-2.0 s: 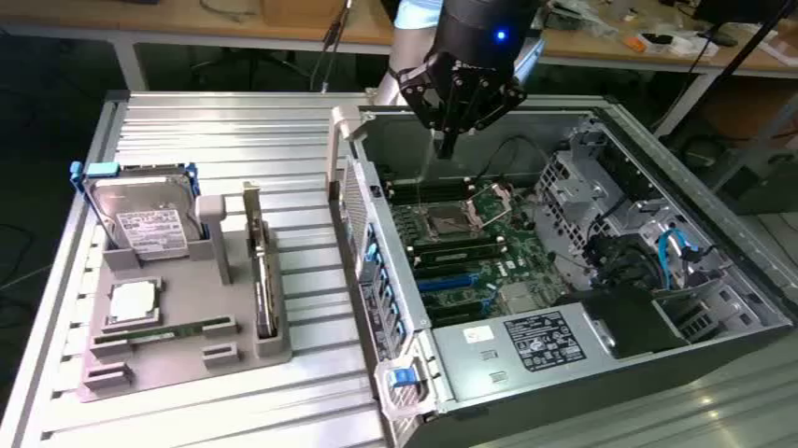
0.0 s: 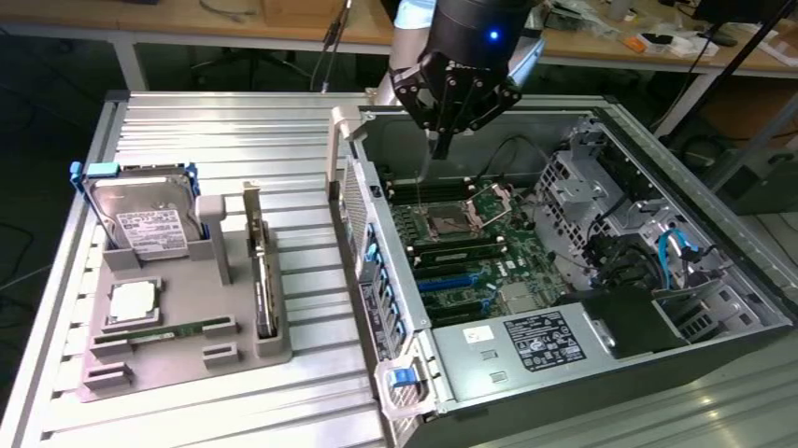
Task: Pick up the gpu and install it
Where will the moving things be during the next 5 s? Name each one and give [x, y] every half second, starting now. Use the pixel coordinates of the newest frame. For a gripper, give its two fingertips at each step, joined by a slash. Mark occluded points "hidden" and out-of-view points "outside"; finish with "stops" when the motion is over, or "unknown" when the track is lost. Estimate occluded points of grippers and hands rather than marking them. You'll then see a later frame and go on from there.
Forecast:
gripper: [438, 153]/[437, 153] [436, 154]/[435, 154] [434, 154]/[433, 154] [431, 154]/[430, 154] [425, 154]/[425, 154] [420, 154]/[420, 154] [415, 155]/[415, 155] [412, 155]/[411, 155] [408, 155]/[407, 155] [402, 155]/[401, 155] [397, 155]/[396, 155]

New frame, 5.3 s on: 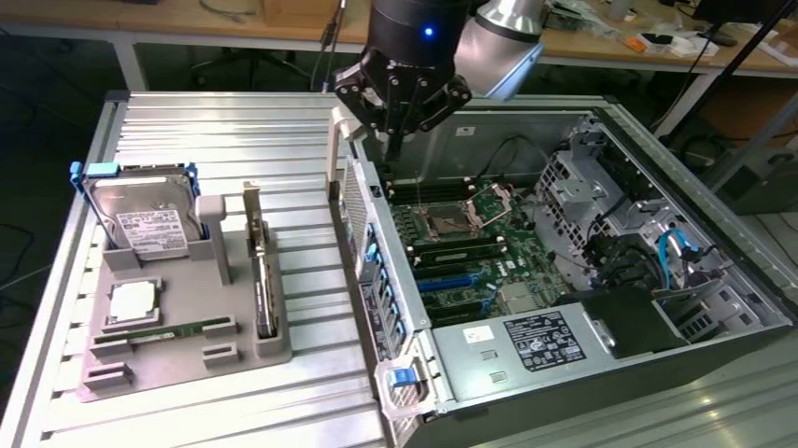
gripper: [392, 156]/[391, 156] [379, 156]/[379, 156] [371, 157]/[370, 157] [361, 157]/[360, 157] [352, 158]/[351, 158] [343, 158]/[342, 158] [333, 158]/[333, 158] [325, 159]/[324, 159] [316, 159]/[316, 159] [308, 160]/[307, 160] [299, 160]/[299, 160]

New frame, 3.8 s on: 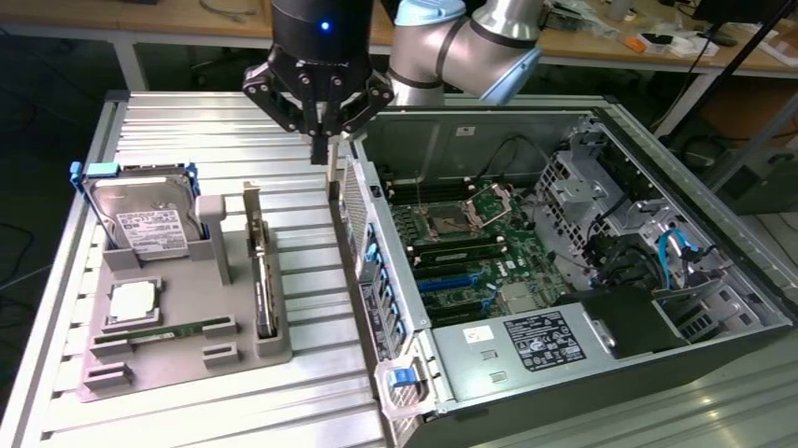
gripper: [320, 159]/[319, 159] [311, 159]/[311, 159] [302, 160]/[302, 160] [295, 160]/[294, 160] [286, 160]/[285, 160] [276, 161]/[275, 161] [261, 161]/[261, 161] [245, 160]/[245, 160] [239, 160]/[238, 160] stops

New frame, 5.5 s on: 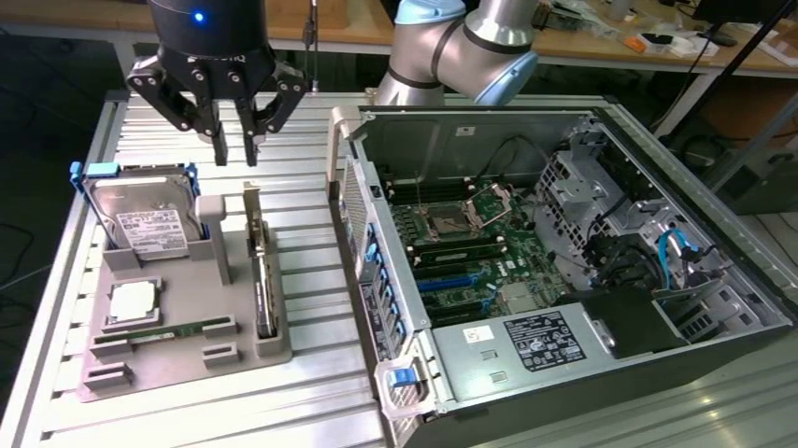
gripper: [246, 161]/[230, 161] [259, 159]/[217, 159] [262, 160]/[213, 160] [263, 166]/[213, 166] [264, 176]/[215, 177] [266, 187]/[218, 188] [269, 195]/[221, 196] [272, 204]/[226, 205] [276, 212]/[230, 213] [278, 219]/[233, 220] [279, 224]/[234, 225]

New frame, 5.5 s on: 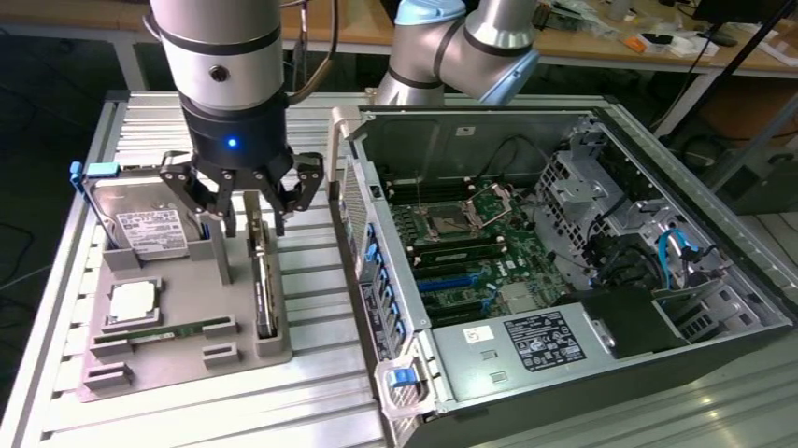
gripper: [279, 230]/[236, 231] [280, 236]/[237, 238] [280, 244]/[238, 246] [281, 252]/[239, 254] [281, 258]/[240, 260] [281, 259]/[240, 261] [282, 261]/[241, 263] [282, 266]/[241, 268] [282, 268]/[242, 271] stops

